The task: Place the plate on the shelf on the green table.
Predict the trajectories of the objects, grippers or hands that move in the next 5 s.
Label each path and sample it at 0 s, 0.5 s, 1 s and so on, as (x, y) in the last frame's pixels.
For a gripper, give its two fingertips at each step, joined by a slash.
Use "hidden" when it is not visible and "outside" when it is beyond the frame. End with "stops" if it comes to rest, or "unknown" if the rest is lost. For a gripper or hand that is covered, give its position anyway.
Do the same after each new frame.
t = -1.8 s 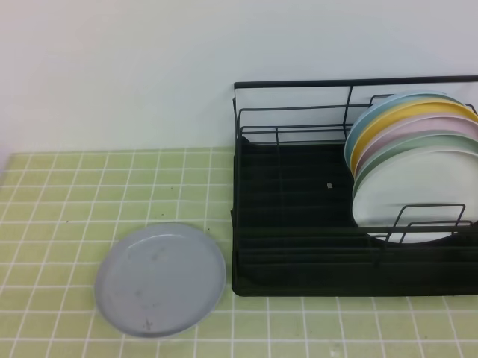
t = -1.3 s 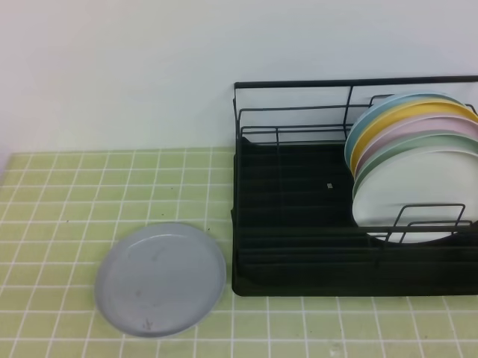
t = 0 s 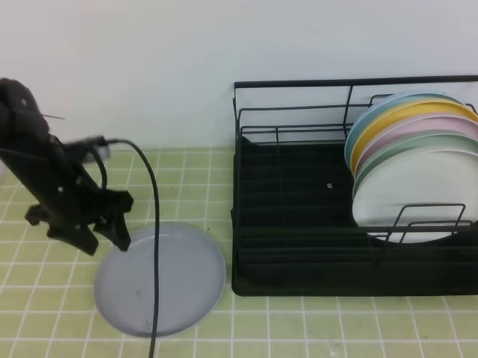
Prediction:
grey plate: (160, 280) (160, 280) (160, 280) (160, 280) (160, 280) (160, 280) (160, 280) (160, 280) (166, 277) (166, 273) (166, 272)
left gripper: (93, 253)/(125, 249) (86, 258)/(114, 257) (93, 258)/(116, 258) (99, 256)/(119, 257) (101, 255)/(118, 256) (101, 252)/(121, 254) (100, 255)/(123, 258) (100, 261)/(120, 265) (104, 255)/(113, 257) (96, 228)/(103, 229) (100, 230)/(121, 233)

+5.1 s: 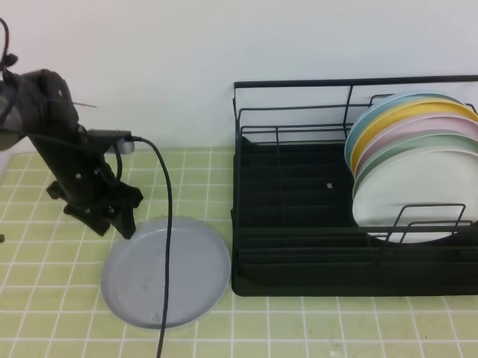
grey plate: (166, 272) (166, 272) (167, 267) (162, 263) (161, 262) (161, 262) (163, 263) (160, 258) (138, 217) (161, 138) (319, 122)
left gripper: (102, 235)/(128, 238) (111, 247)/(130, 251) (111, 249)/(120, 253) (86, 199)/(92, 200) (99, 212)/(118, 215) (104, 233)/(125, 237) (106, 242)/(121, 246) (104, 240)/(112, 243) (80, 193)/(86, 195) (89, 114)/(95, 115) (226, 85)/(233, 85)

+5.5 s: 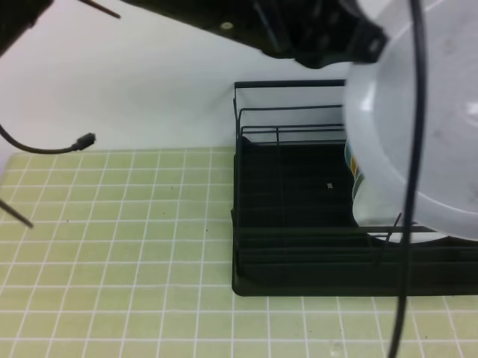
grey plate: (477, 107) (477, 95) (477, 82) (472, 100) (466, 119) (464, 148) (451, 163) (441, 175) (436, 182) (428, 191) (424, 202)
left gripper: (363, 57)/(370, 55) (382, 49)/(390, 48) (366, 81)/(413, 75) outside outside outside outside outside outside outside outside

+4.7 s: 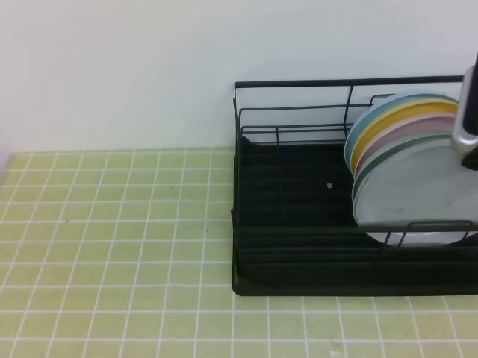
grey plate: (425, 195) (423, 207) (426, 212) stops
left gripper: outside outside outside outside outside outside outside outside (60, 286)/(69, 294) (62, 301)/(72, 308) (62, 304)/(72, 310)
right gripper: (462, 164)/(465, 160) (462, 175)/(465, 170) (467, 183)/(470, 176) (463, 191)/(469, 176) (461, 196)/(469, 176) outside outside outside outside outside outside

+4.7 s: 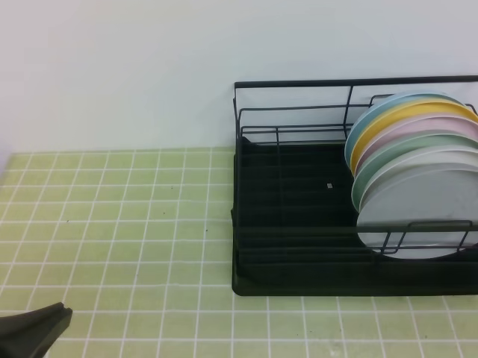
left gripper: (62, 304)/(72, 310) (62, 304)/(72, 310) (62, 304)/(72, 310) (62, 304)/(72, 310) (54, 300)/(64, 307) (29, 289)/(40, 296) outside outside outside outside outside

